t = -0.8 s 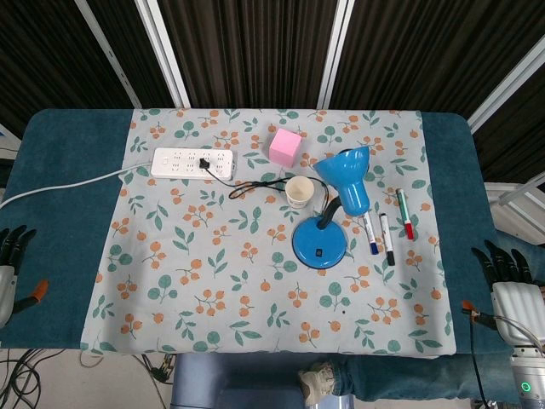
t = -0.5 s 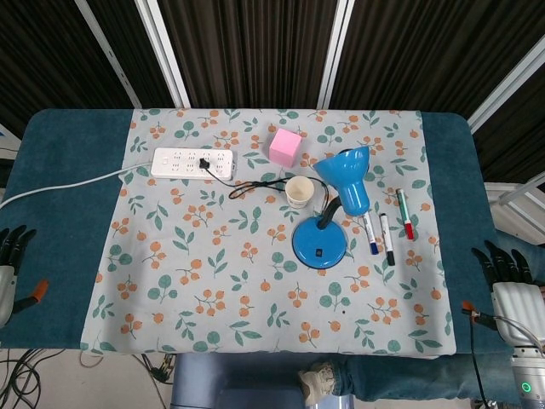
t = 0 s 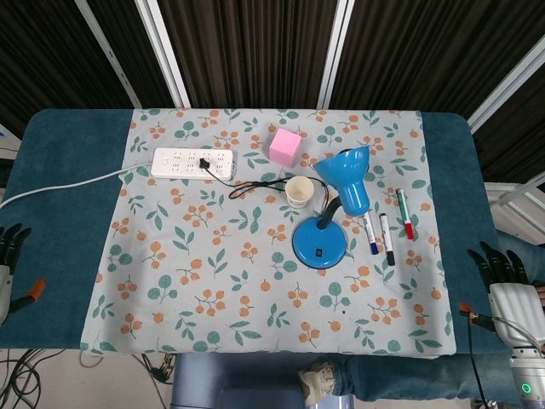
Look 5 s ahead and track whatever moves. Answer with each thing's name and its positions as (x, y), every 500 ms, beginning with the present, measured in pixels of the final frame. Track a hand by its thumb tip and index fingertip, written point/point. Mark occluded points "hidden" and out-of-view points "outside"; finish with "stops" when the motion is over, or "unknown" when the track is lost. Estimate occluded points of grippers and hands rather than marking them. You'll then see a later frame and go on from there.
right robot hand: (461, 302)/(468, 250) (435, 301)/(432, 253) (396, 298)/(381, 262) (361, 287)/(341, 258) (340, 279)/(321, 250) (334, 279)/(316, 251) stops
human hand on the left: (543, 303)/(540, 299) (534, 315)/(525, 304) (530, 320)/(519, 306) outside outside outside outside outside outside outside outside
human hand on the right: outside (531, 336)/(525, 342) (531, 336)/(525, 342) (537, 333)/(532, 340) (538, 328)/(535, 329) (535, 329)/(531, 323) stops

